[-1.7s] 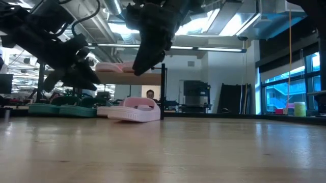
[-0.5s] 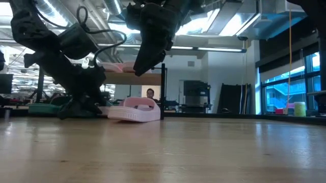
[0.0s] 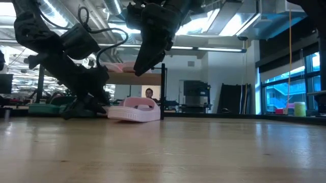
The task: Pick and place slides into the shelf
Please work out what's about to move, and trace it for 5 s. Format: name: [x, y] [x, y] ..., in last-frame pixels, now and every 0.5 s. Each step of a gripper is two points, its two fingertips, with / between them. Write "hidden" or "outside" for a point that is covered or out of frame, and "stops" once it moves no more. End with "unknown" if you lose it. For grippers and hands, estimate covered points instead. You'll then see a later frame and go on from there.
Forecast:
pink slide sandal: [118, 108] [118, 108] [118, 108] [117, 108] [114, 108] [112, 108] [112, 108] [112, 108] [110, 108] stops
robot's left gripper: [106, 108]/[103, 115] [106, 110]/[103, 117] [105, 113]/[104, 116] [106, 114]/[106, 114] [106, 112]/[106, 112] [103, 111]/[103, 111] [104, 110]/[104, 110] [104, 108]/[104, 112] [104, 109]/[102, 116] [101, 100]/[97, 103] [98, 56]/[91, 52]
robot's right gripper: [136, 70]/[137, 75] [136, 70]/[137, 75] [136, 70]/[137, 75] [136, 70]/[137, 75] [137, 68]/[137, 74] [136, 66]/[137, 73] [136, 66]/[137, 73] [136, 65]/[137, 72] [136, 65]/[137, 72] [136, 64]/[137, 72] [120, 73]/[122, 81]

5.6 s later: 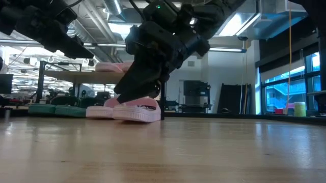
pink slide sandal: [138, 110] [138, 111] [139, 111] [144, 110] [146, 110] stops
pink slide sandal: [108, 109] [112, 109] [116, 109] stops
green slide sandal: [79, 108] [82, 108] [85, 108] [88, 108] stops
robot's left gripper: [93, 56]/[85, 52] [93, 57]/[86, 52] [93, 57]/[86, 53] [93, 57]/[86, 53] [93, 57]/[86, 54] [93, 30]/[85, 23] [90, 28]/[85, 21] [93, 45]/[90, 39] [92, 58]/[92, 53] stops
robot's right gripper: [116, 91]/[118, 101] [123, 109]/[126, 115] [122, 117]/[126, 120] [130, 120]/[134, 120] [133, 117]/[137, 118] [146, 52]/[147, 58] [202, 29]/[200, 36] [233, 33]/[230, 40] [252, 28]/[248, 36] [254, 35]/[250, 42] [254, 26]/[251, 32]

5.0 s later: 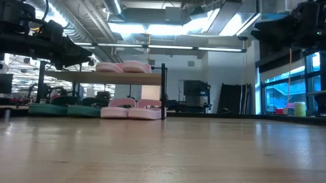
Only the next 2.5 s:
robot's right gripper: [254, 26]/[251, 32] [250, 39]/[248, 45] [248, 55]/[247, 60] stops

